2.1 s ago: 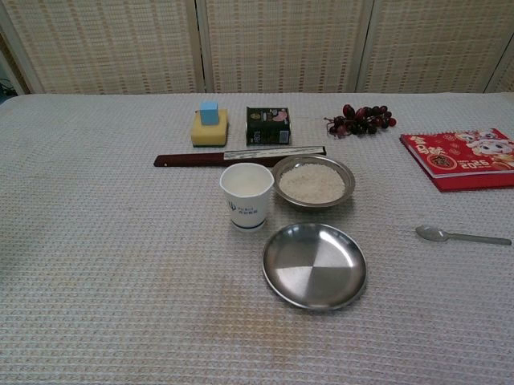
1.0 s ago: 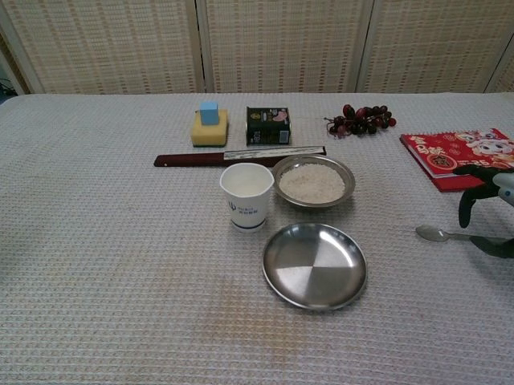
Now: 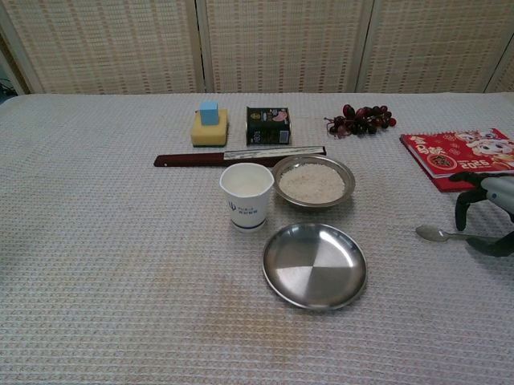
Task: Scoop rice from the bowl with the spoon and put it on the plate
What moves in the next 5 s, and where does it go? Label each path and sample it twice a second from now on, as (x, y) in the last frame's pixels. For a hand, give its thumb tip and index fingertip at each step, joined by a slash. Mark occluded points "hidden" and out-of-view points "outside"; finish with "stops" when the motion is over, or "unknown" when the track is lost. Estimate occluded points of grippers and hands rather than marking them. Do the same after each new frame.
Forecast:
clear plastic spoon: (461, 236) (461, 237) (461, 237) (463, 237) (461, 230) (459, 227) (459, 229) (459, 226) (454, 204) (423, 151) (351, 139)
robot hand: (468, 241)/(460, 228) (467, 241)/(462, 231) (465, 244)/(460, 233) (465, 243)/(461, 232) (462, 234)/(458, 224) (460, 232)/(457, 223) (461, 234)/(458, 224) (462, 231)/(459, 221) (457, 209)/(455, 198) (427, 156)/(423, 145) (360, 142)/(352, 134)

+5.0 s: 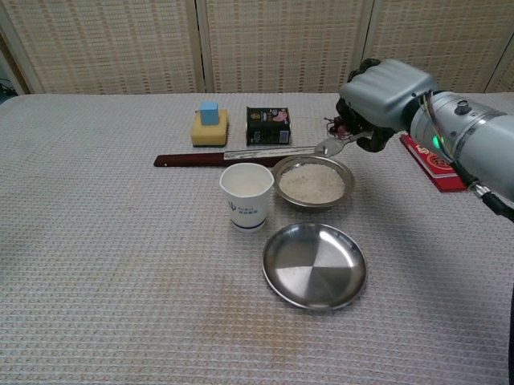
clear plastic spoon: (351, 139) (325, 167) (326, 177) (330, 181) (337, 176) (315, 163) (280, 155) (273, 155) (254, 149) (254, 139) (285, 137)
robot hand: (360, 142)/(352, 134) (337, 168)/(328, 160) (333, 180)/(328, 171) (335, 185)/(331, 176) (341, 180)/(337, 171) (320, 167)/(316, 159) (286, 160)/(282, 150) (281, 158)/(274, 150) (264, 152)/(255, 146) (264, 142)/(254, 137) (293, 140)/(284, 127)

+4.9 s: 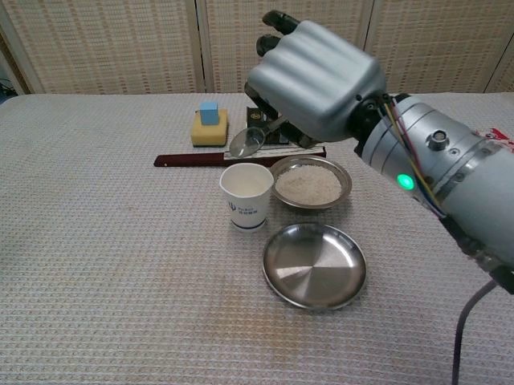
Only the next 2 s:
clear plastic spoon: (275, 126) (325, 180) (319, 245) (312, 261) (312, 261)
robot hand: (284, 128)/(273, 116) (333, 185)/(326, 172) (328, 251)/(320, 238) (328, 261)/(299, 231) (390, 229)/(361, 152)

